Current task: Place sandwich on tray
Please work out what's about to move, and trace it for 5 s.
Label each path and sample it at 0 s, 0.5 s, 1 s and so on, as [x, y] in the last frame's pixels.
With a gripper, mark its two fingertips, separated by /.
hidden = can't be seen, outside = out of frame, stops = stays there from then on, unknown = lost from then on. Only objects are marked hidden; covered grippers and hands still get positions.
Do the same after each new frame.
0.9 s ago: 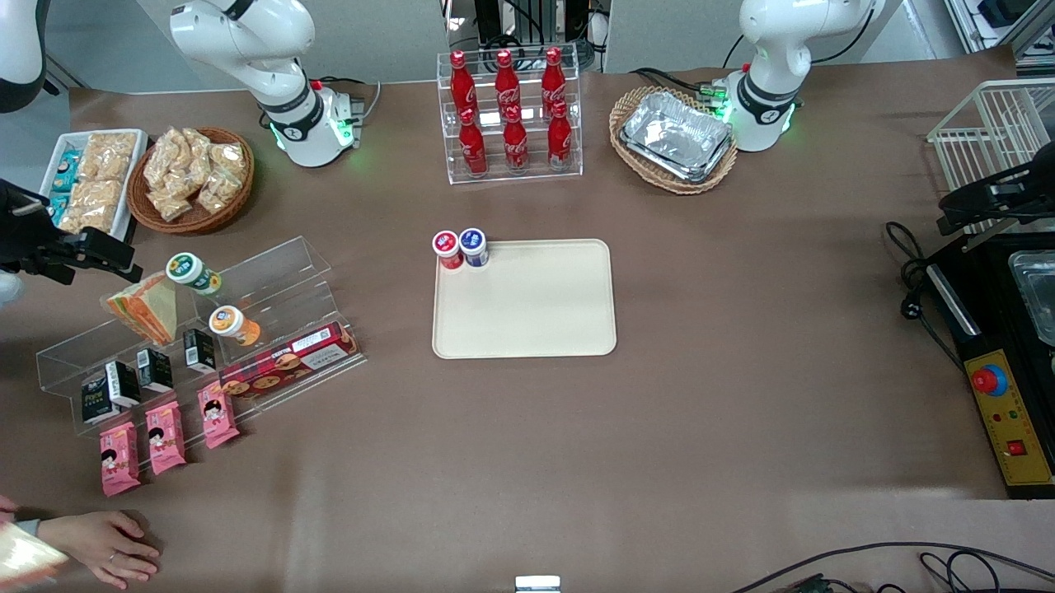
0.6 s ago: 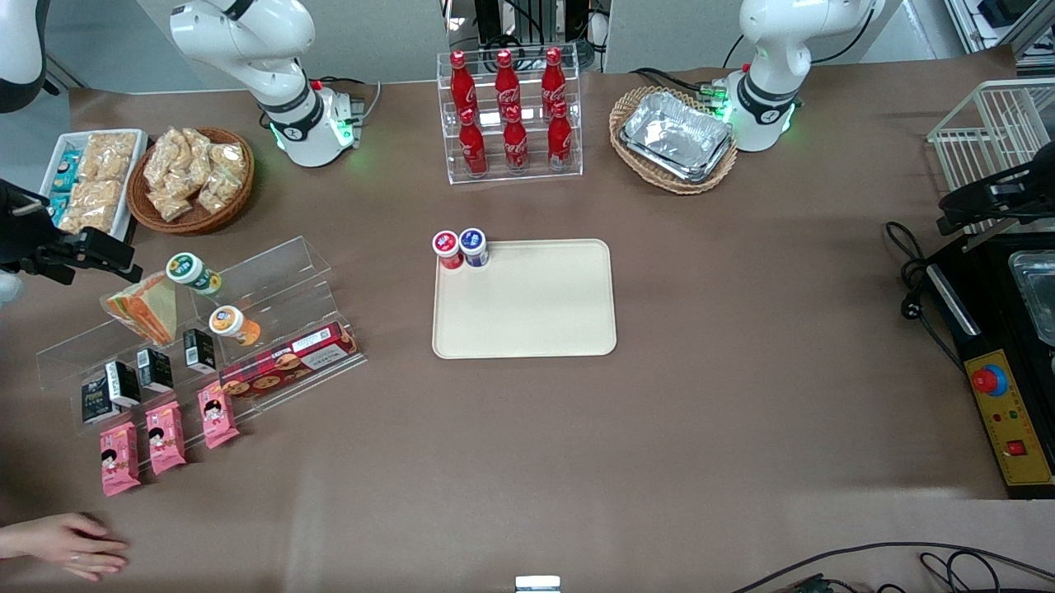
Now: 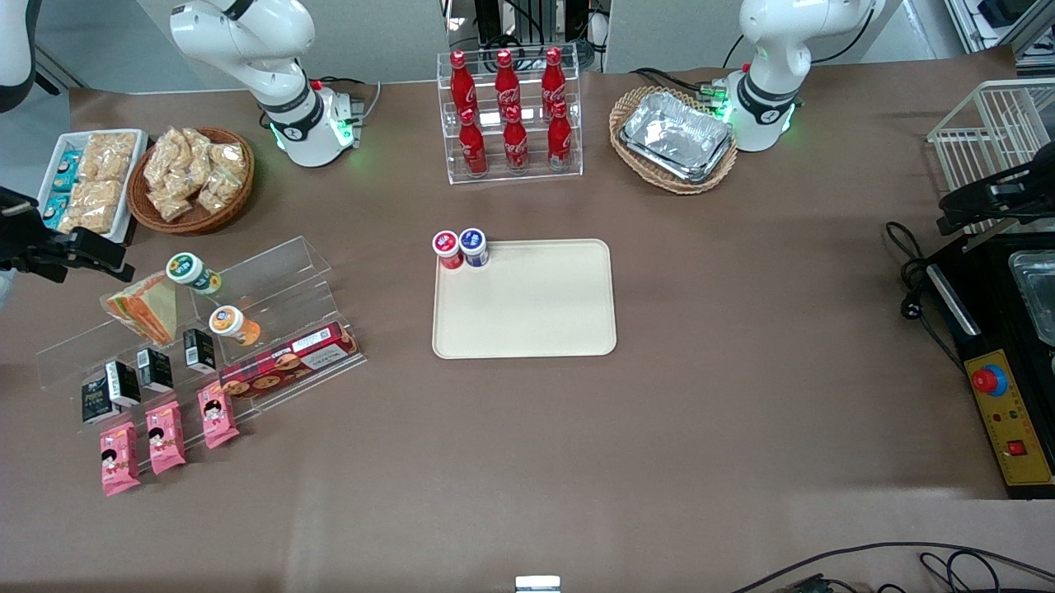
wrapped triangular sandwich: [145, 306] [145, 306] [145, 306] [145, 306] [145, 306] [145, 306] [145, 306] [145, 306] [125, 305] [100, 300] [164, 309]
gripper: [70, 275]/[130, 275] [21, 262]/[86, 255] [23, 275]/[85, 262] [52, 294]/[109, 279] [81, 299]/[134, 284] [98, 308]/[148, 294] [109, 311]/[155, 299] [118, 309]/[156, 299] [121, 311]/[140, 306] [76, 300]/[97, 293] [131, 309]/[151, 294]

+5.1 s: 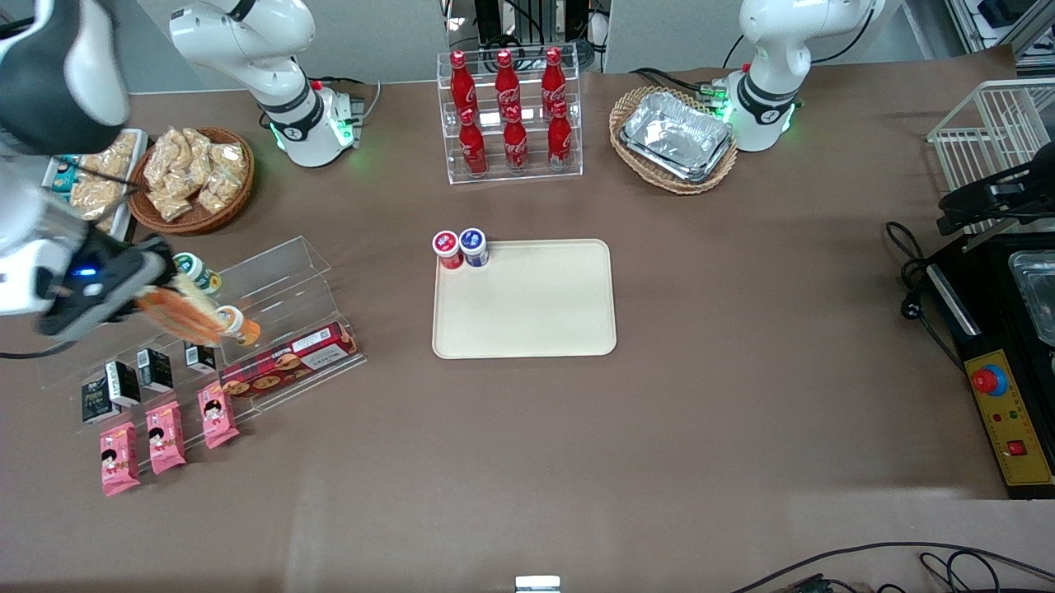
wrapped triangular sandwich: [183, 311] [323, 300] [417, 298] [496, 301] [513, 322] stops
gripper: [157, 310]/[176, 294] [297, 301]/[308, 283] [426, 306]/[431, 288] [512, 303]/[511, 288] [524, 325]/[523, 310] [524, 330]/[524, 314] [520, 339]/[521, 311] [515, 351]/[524, 309] [423, 351]/[452, 305] [264, 315]/[319, 278] [101, 302]/[170, 282]

